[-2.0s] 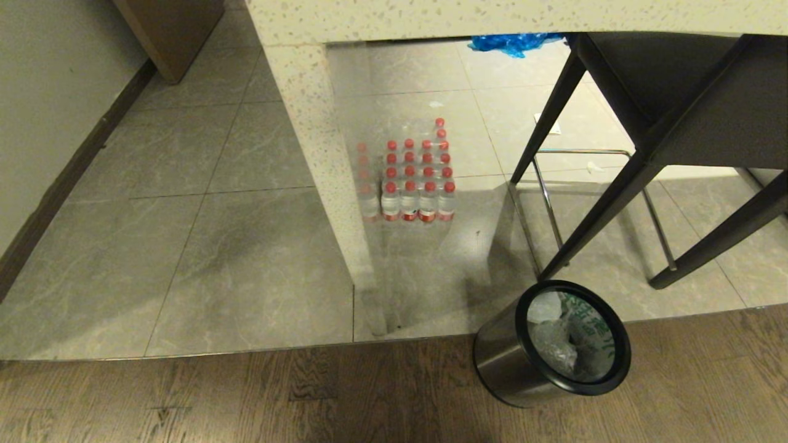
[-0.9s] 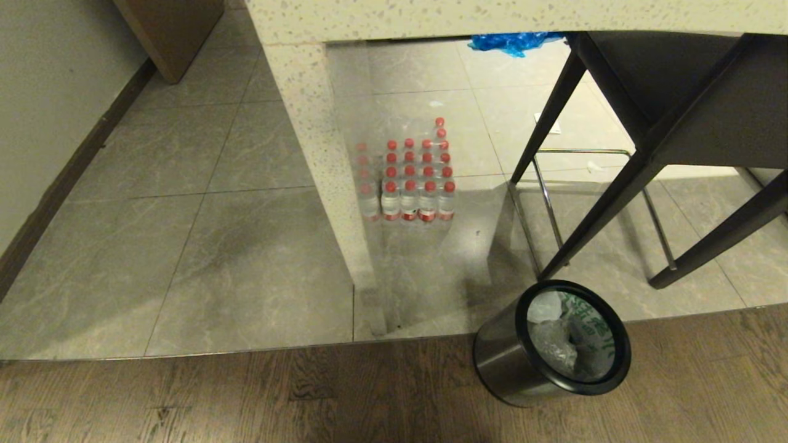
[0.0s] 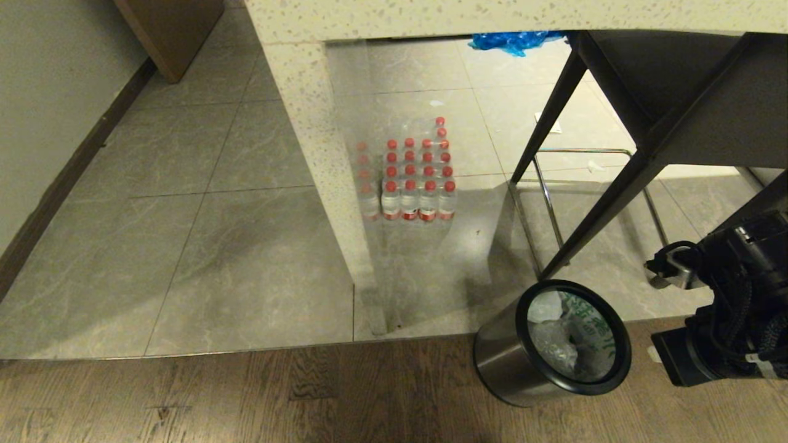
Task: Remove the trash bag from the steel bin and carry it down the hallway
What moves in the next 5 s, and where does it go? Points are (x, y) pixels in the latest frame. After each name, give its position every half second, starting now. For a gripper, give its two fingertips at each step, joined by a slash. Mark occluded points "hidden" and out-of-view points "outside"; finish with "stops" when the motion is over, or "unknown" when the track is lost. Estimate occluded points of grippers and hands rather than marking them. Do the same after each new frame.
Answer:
robot's right gripper: (651, 354)/(653, 353) (615, 344)/(616, 344) (537, 308)/(538, 307) (515, 319)/(532, 316) (506, 326)/(543, 318) (504, 319)/(525, 314) (515, 315)/(527, 313) (546, 319)/(548, 318) (556, 316)/(558, 316) (506, 324)/(534, 317) (488, 338)/(529, 330)

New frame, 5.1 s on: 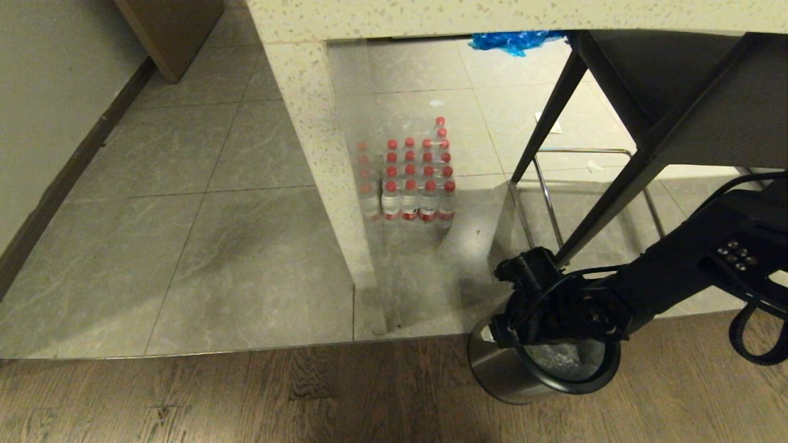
steel bin outer shell with black rim: (544, 342) (544, 342) (544, 342) (547, 342) (561, 341) (598, 328) (664, 313) (716, 323) (740, 345) (748, 374) (741, 375)
robot's right gripper: (486, 339)/(528, 330) (478, 344)/(522, 334) (487, 338)/(508, 334) (499, 337)/(509, 334) (523, 342)/(534, 339) (552, 324)/(565, 320) (641, 302)/(657, 298) (749, 288)/(769, 285) outside (782, 350)/outside (749, 321)/(766, 328)

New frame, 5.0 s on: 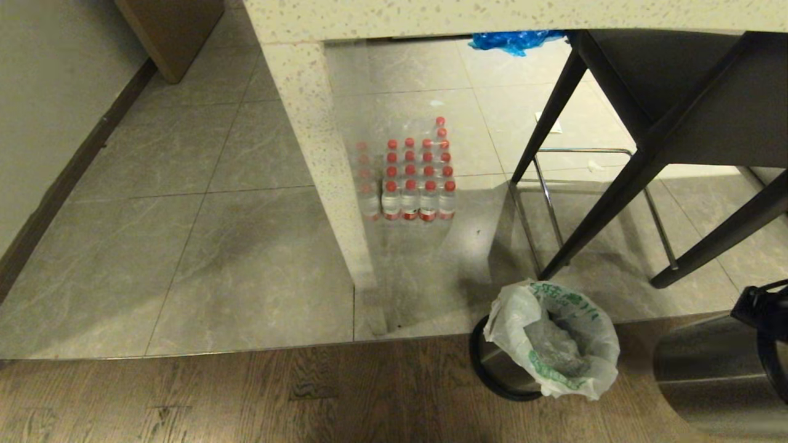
steel bin outer shell with black rim: (741, 375) (724, 359) (708, 364) stops
robot's right gripper: (749, 321)/(766, 328) (697, 313)/(710, 320) (675, 318)/(693, 327) (673, 309)/(716, 330) (659, 326)/(714, 348) (611, 315)/(661, 332) (593, 315)/(639, 330) (585, 316)/(629, 331) (585, 319)/(630, 335) (585, 322)/(629, 335) (597, 326)/(618, 332)

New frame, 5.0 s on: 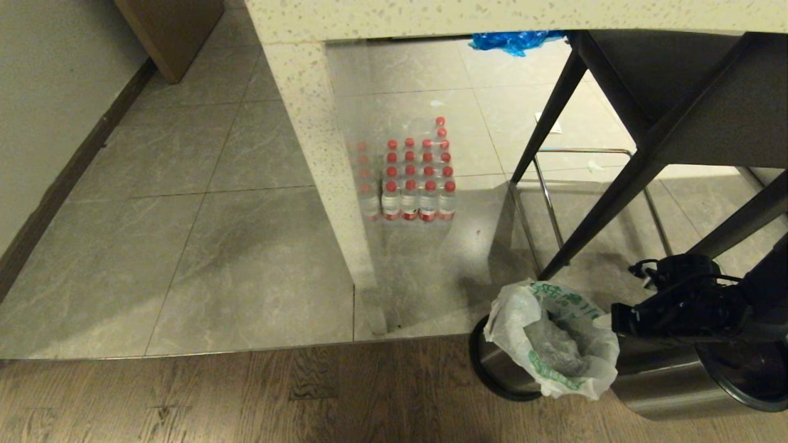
white trash bag with green print: (554, 340) (561, 321) (565, 333) (567, 333) (568, 333) (568, 333) (567, 333) (565, 333) (561, 331) stops
inner bin with black base: (539, 343) (543, 325) (552, 340) (550, 338) (550, 338) (550, 338) (550, 338) (549, 338) (545, 337) stops
robot's right gripper: (597, 326)/(618, 332) (605, 327)/(607, 327) (614, 328)/(616, 328) (624, 332)/(625, 332) (622, 332)/(631, 333) (611, 337)/(645, 348) (595, 331)/(631, 348) (597, 331)/(628, 346) (615, 341)/(616, 341) (624, 336)/(625, 337) (632, 341)/(633, 342)

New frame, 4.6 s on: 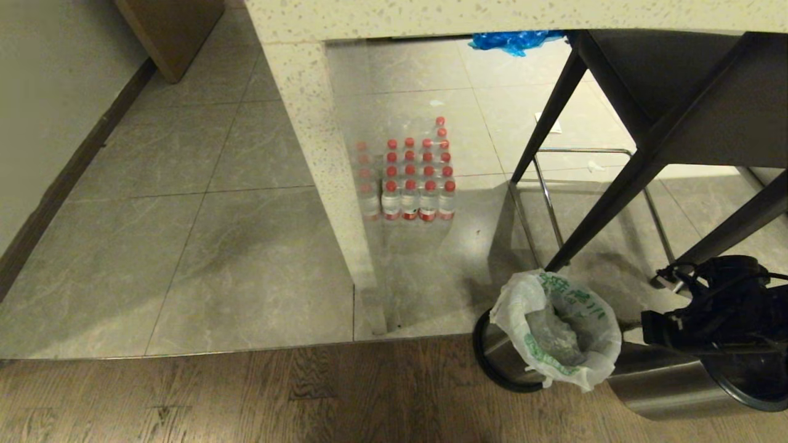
robot's right gripper: (626, 339)/(627, 340) (635, 341)/(636, 342) (611, 335)/(612, 335) (587, 339)/(588, 339) (551, 316)/(560, 315) (528, 307)/(559, 300) (520, 304)/(558, 296) (529, 298)/(544, 295) (541, 301)/(542, 301) (577, 337)/(578, 337) (612, 369)/(613, 369)

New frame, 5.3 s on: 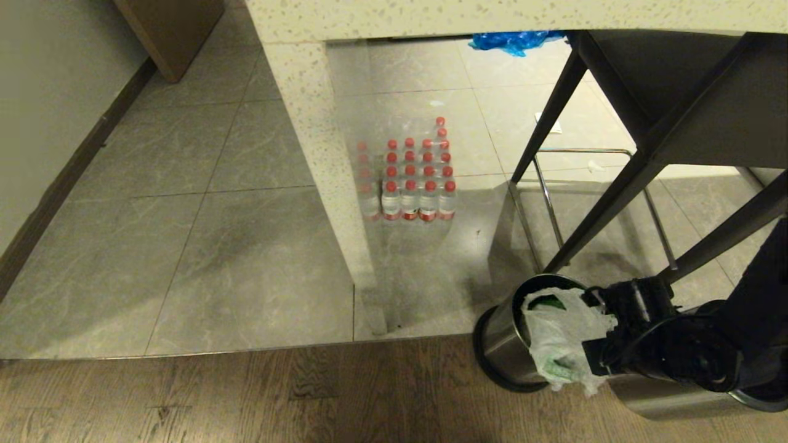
robot's right gripper: (601, 353)/(602, 353) (587, 342)/(608, 337) (580, 335)/(622, 327) (545, 312)/(593, 315) (526, 306)/(574, 309) (519, 307)/(567, 310) (518, 311)/(566, 314) (526, 315)/(573, 312) (523, 316)/(569, 313) (534, 313)/(553, 311) (548, 302)/(549, 302)

